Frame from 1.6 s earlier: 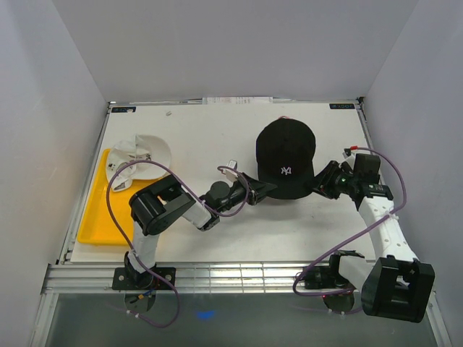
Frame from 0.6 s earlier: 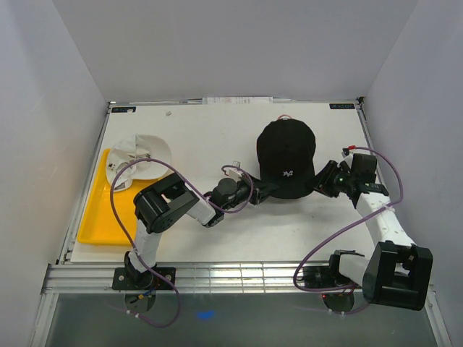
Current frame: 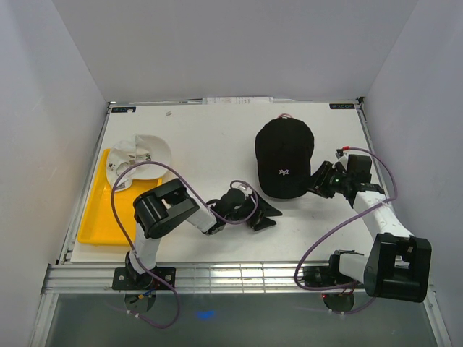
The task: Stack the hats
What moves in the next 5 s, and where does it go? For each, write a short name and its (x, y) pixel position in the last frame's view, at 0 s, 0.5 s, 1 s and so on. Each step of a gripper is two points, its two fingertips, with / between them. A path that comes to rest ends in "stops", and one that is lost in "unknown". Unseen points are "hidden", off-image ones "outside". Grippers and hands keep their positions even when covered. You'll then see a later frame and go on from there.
white baseball cap: (137, 160) (137, 160) (137, 160) (137, 160) (137, 160) (137, 160) (137, 161) (135, 155) (145, 112) (184, 114) (214, 111)
robot's left gripper: (275, 221)/(281, 212) (273, 220)/(279, 211) (266, 217)/(273, 210) (211, 161)/(222, 153) (158, 143)/(171, 137) (153, 143)/(166, 138) (152, 147)/(160, 144) (153, 146)/(153, 146) (148, 102)/(148, 102) (175, 122)/(175, 122) (197, 108)/(197, 108)
robot's right gripper: (301, 185)/(306, 188) (300, 195)/(308, 201) (300, 195)/(310, 202) (300, 196)/(311, 203) (298, 196)/(309, 203) (298, 196)/(308, 202) (297, 196)/(308, 202) (297, 196)/(307, 202) (298, 181)/(308, 187) (287, 161)/(294, 168) (261, 135)/(265, 145)

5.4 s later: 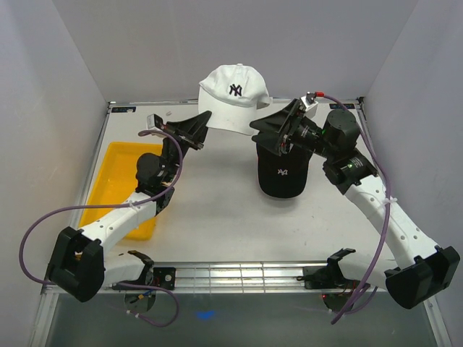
white baseball cap: (233, 98) (232, 94) (239, 97) (255, 97) (276, 89) (287, 90) (287, 100) (286, 110) (288, 119) (289, 125) (289, 131)
robot's left gripper: (209, 111)/(209, 111) (207, 109)/(207, 109) (213, 115)/(213, 115) (232, 119)/(232, 119) (257, 106)/(257, 106) (263, 105)/(263, 105) (263, 114)/(263, 114) (263, 127)/(263, 127) (266, 136)/(266, 136) (268, 146)/(268, 146) (268, 153)/(268, 153)
robot's right gripper: (251, 122)/(252, 135) (249, 121)/(251, 135) (254, 119)/(256, 126) (274, 121)/(275, 125) (293, 111)/(295, 116) (298, 112)/(299, 117) (296, 123)/(298, 128) (296, 133)/(298, 137) (299, 140)/(301, 145) (301, 149)/(304, 153) (300, 155)/(304, 161)

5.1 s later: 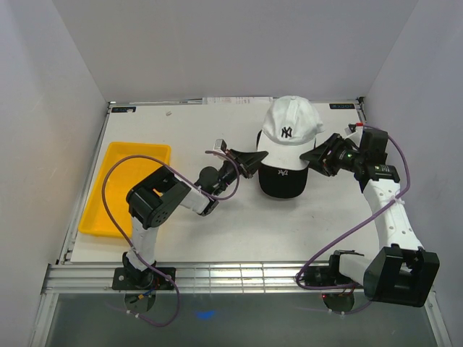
white baseball cap: (289, 132) (291, 125) (289, 106) (285, 112) (287, 125) (287, 131) (287, 136) (286, 142) (286, 148) (287, 152) (288, 154)
robot's left gripper: (269, 154)/(269, 154) (271, 148)/(271, 148) (273, 130)/(273, 130) (273, 135)/(273, 135) (272, 148)/(272, 148) (272, 155)/(272, 155) (271, 164)/(271, 164) (270, 171)/(270, 171) (271, 178)/(271, 178) (273, 183)/(273, 183) (275, 186)/(275, 186)
robot's right gripper: (300, 155)/(304, 162) (303, 146)/(307, 152) (307, 125)/(310, 130) (305, 129)/(308, 134) (306, 142)/(308, 146) (306, 150)/(309, 154) (305, 158)/(308, 162) (303, 166)/(306, 169) (304, 174)/(307, 177) (305, 178)/(309, 181) (308, 180)/(311, 183)

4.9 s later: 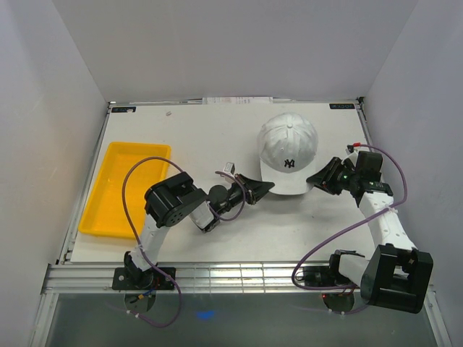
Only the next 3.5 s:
robot's left gripper: (275, 186)/(275, 186) (275, 188)/(275, 188) (276, 189)/(276, 189) (276, 189)/(276, 189) (282, 217)/(284, 211) (280, 228)/(284, 220) (266, 235)/(274, 230) (237, 191)/(250, 191)
robot's right gripper: (307, 180)/(311, 183) (308, 181)/(311, 184) (308, 181)/(311, 184) (308, 181)/(312, 184) (306, 184)/(309, 187) (306, 192)/(311, 195) (307, 185)/(317, 191) (294, 171)/(308, 173)

